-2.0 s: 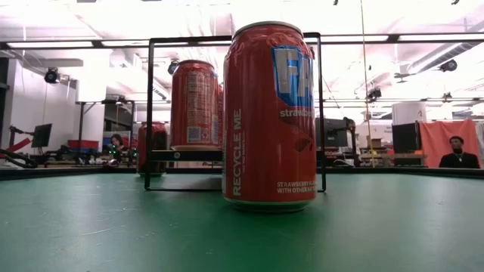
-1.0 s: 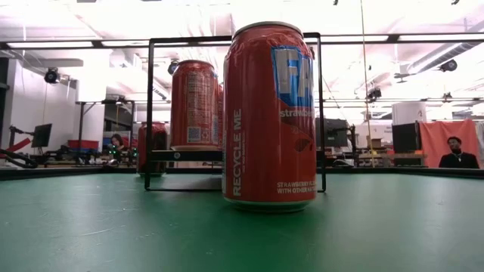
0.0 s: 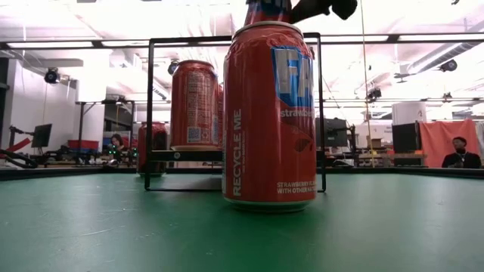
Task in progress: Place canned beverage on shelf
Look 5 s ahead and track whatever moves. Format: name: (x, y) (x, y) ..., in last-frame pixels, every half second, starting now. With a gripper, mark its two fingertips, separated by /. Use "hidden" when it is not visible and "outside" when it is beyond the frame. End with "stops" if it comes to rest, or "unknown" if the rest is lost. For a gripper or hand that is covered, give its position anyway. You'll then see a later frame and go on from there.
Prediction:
red strawberry Fanta can: (268, 32) (279, 46) (291, 60) (298, 76) (294, 90) (293, 90) (303, 89) (315, 89) (311, 93) (303, 99) (302, 101)
right gripper: (284, 27)/(259, 18) (292, 39)/(267, 29) (300, 51)/(275, 40) (306, 65)/(282, 53) (303, 79)/(284, 64) (302, 74)/(281, 60) (307, 73)/(288, 55) (312, 74)/(298, 51) (307, 85)/(294, 61) (301, 95)/(288, 72) (299, 97)/(287, 74)

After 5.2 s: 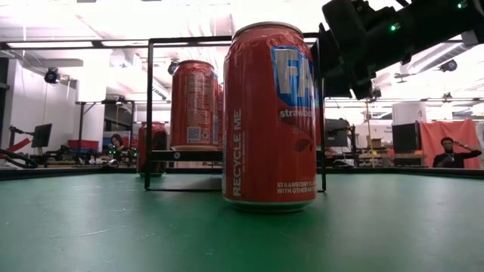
right gripper: (299, 97)/(287, 74) (301, 89)/(287, 58) (302, 72)/(288, 38) (312, 57)/(300, 33) (333, 61)/(327, 56) (320, 79)/(315, 73) (312, 66)/(306, 60) (301, 67)/(295, 62) (290, 69)/(284, 64) (283, 72)/(276, 67) (290, 68)/(284, 63)

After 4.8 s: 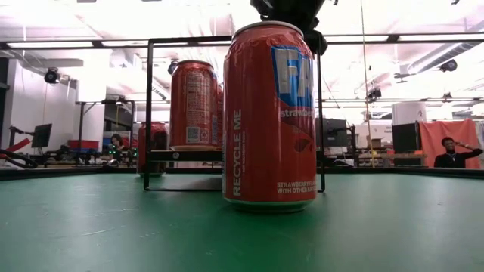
right gripper: (282, 75)/(275, 70) (302, 59)/(296, 54) (306, 68)/(299, 63) (300, 66)/(293, 61) (282, 57)/(275, 52) (266, 59)/(259, 55) (258, 63)/(251, 59) (253, 66)/(246, 62) stops

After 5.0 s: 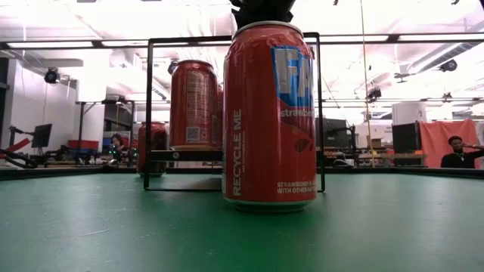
left gripper: outside outside outside outside outside outside outside outside (155, 36)/(161, 27) (160, 73)/(168, 67) (155, 112)/(169, 111)
right gripper: (250, 66)/(244, 62) (272, 60)/(266, 55) (283, 58)/(276, 54) (278, 57)/(271, 52) (274, 55)/(267, 50) (275, 50)/(268, 45) (275, 21)/(270, 16) outside outside outside outside

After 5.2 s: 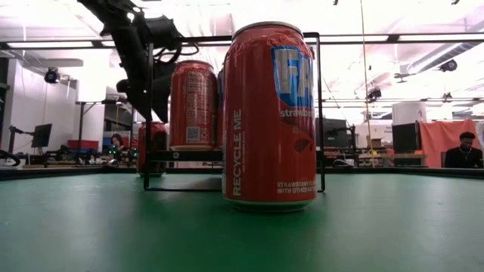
red soda can: (152, 149) (151, 149) (149, 127) (150, 87) (164, 20) (181, 2) (190, 0) (193, 0) (201, 0) (226, 4) (245, 9)
left gripper: (150, 122)/(166, 123) (147, 138)/(162, 136) (144, 119)/(159, 116) (143, 79)/(158, 75) outside outside outside outside outside outside outside

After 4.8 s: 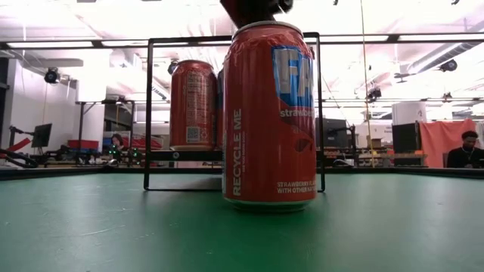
left gripper: outside outside outside (172, 8)/(169, 2) (171, 15)/(169, 9) (169, 26)/(169, 20) (170, 38)/(172, 32) (174, 76)/(175, 71) (178, 108)/(178, 102) (180, 114)/(180, 107) (180, 114)/(180, 107)
right gripper: (245, 15)/(235, 0) (262, 54)/(254, 40) (271, 75)/(264, 62) (270, 86)/(264, 73) (268, 94)/(262, 81) (266, 101)/(260, 88) (267, 106)/(261, 93) (273, 112)/(267, 100) (276, 121)/(270, 108) (266, 132)/(260, 119) (265, 136)/(259, 123)

